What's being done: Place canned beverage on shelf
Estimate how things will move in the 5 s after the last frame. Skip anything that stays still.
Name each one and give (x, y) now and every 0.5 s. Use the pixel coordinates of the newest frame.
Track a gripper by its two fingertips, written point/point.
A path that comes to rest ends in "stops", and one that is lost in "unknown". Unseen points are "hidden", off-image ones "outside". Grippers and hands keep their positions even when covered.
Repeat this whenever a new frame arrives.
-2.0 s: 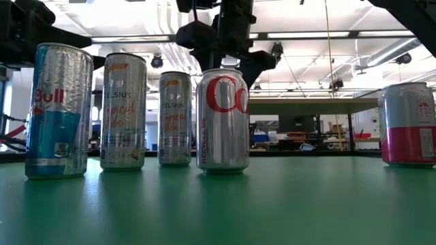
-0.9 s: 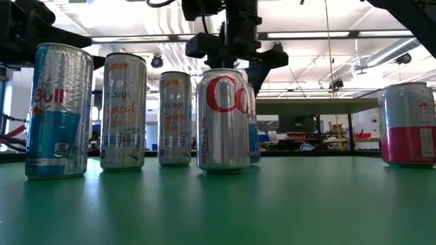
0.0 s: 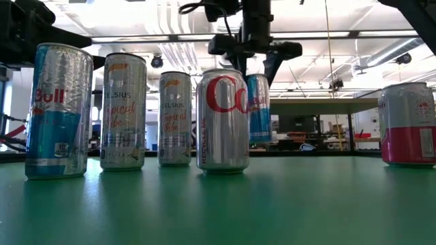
blue and silver Red Bull can: (258, 109) (253, 121) (253, 129) (253, 129) (253, 129) (253, 129) (253, 129) (253, 129) (253, 129) (253, 129) (255, 117)
robot's right gripper: (243, 88)/(263, 90) (241, 101)/(262, 103) (238, 108)/(260, 110) (232, 106)/(264, 110) (234, 93)/(272, 95) (235, 91)/(273, 95) (232, 94)/(269, 100) (232, 104)/(269, 108) (231, 107)/(267, 111) (235, 110)/(266, 114) (240, 110)/(260, 113)

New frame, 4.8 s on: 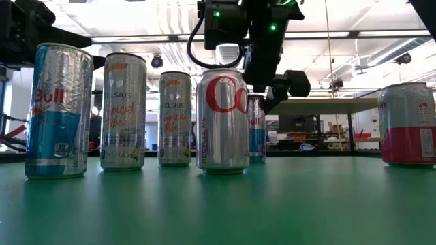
blue and silver Red Bull can: (253, 129) (258, 99) (263, 70) (266, 48) (255, 66) (250, 78) (247, 81) stops
robot's right gripper: (240, 111)/(260, 113) (250, 90)/(271, 90) (248, 51)/(269, 53) (256, 36)/(275, 39) (246, 55)/(263, 57) (245, 70)/(260, 71) (238, 72)/(253, 74) (238, 74)/(252, 75) (238, 76)/(252, 77) (238, 77)/(253, 78) (237, 77)/(258, 78)

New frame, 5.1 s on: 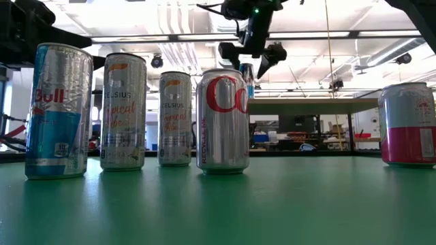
silver Diet Coke can: (223, 121) (223, 121) (223, 121) (223, 121) (223, 121) (223, 121) (222, 121) (224, 121) (237, 99) (266, 41) (276, 40)
robot's right gripper: (238, 77)/(259, 78) (244, 72)/(267, 75) (241, 50)/(270, 58) (236, 9)/(272, 30) (212, 23)/(251, 49) (203, 61)/(245, 79) (192, 78)/(236, 91) (193, 101)/(228, 107) (197, 81)/(229, 88) (239, 25)/(269, 35) (262, 36)/(287, 40)

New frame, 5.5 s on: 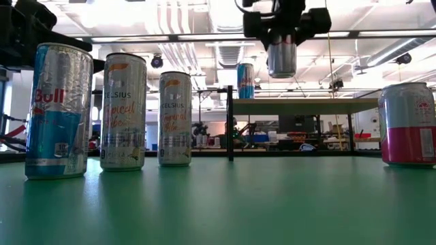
silver Diet Coke can: (282, 53) (277, 68) (274, 81) stops
robot's right gripper: (269, 50)/(292, 50) (265, 64)/(286, 63) (265, 78)/(284, 78) (266, 80)/(284, 79) (267, 81)/(285, 81) (267, 84)/(286, 83) (264, 83)/(284, 82) (260, 81)/(285, 81) (264, 79)/(290, 78) (263, 71)/(291, 71) (265, 72)/(292, 73)

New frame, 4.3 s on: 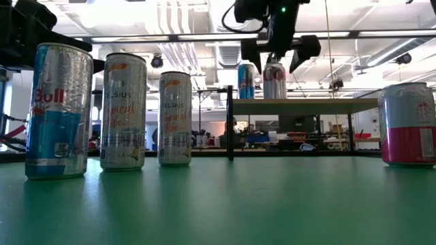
robot's right gripper: (262, 72)/(290, 73) (264, 71)/(293, 72) (268, 73)/(289, 73) (272, 78)/(290, 79) (271, 80)/(288, 80) (269, 80)/(286, 81) (270, 81)/(286, 81) (268, 81)/(284, 81) (267, 80)/(283, 81) (267, 83)/(284, 82) (256, 64)/(277, 67)

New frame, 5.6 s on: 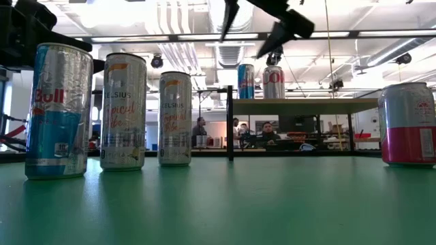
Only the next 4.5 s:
white Celsius Tropical Vibe can: (175, 119) (175, 119) (175, 119) (173, 119) (174, 119) (174, 119) (175, 119) (176, 120) (185, 108) (198, 88)
robot's right gripper: (222, 37)/(255, 54) (178, 36)/(211, 58) (160, 50)/(194, 69) (156, 57)/(190, 75) (164, 62)/(198, 76) (164, 66)/(198, 80) (163, 70)/(197, 84) (165, 74)/(193, 86) (166, 70)/(188, 80) (190, 45)/(213, 54)

